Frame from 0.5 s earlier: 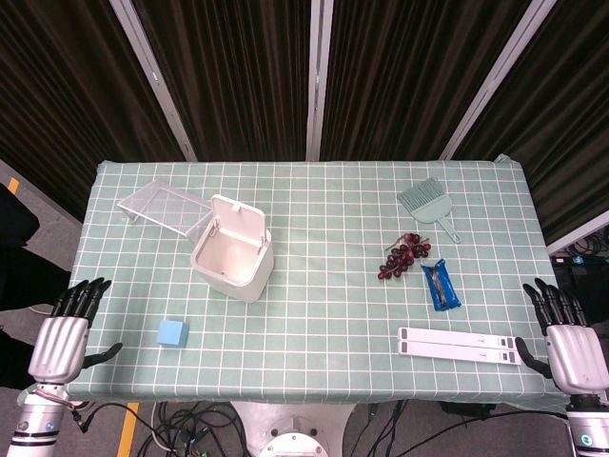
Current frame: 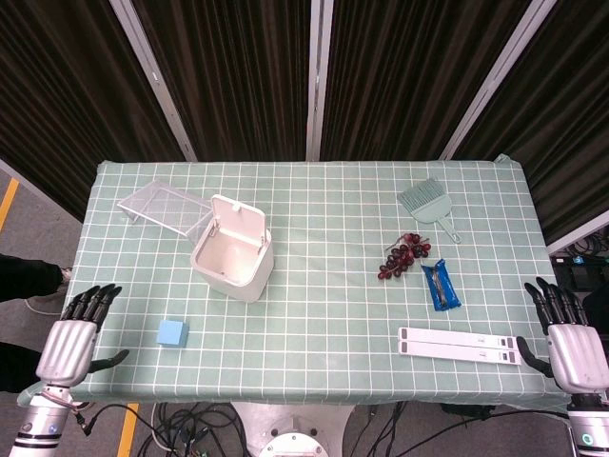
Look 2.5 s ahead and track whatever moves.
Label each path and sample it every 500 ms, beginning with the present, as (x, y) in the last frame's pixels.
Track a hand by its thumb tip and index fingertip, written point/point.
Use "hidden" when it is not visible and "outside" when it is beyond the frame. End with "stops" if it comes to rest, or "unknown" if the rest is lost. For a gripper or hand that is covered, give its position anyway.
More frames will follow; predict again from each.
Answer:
light blue cube: (172, 333) (172, 333) (172, 333) (172, 333) (163, 314) (149, 288)
left robot hand: (128, 351)/(121, 288) (150, 365)/(154, 303) (167, 357)/(173, 301) (175, 351)/(180, 310) (171, 328)/(169, 298) (160, 302)/(155, 271)

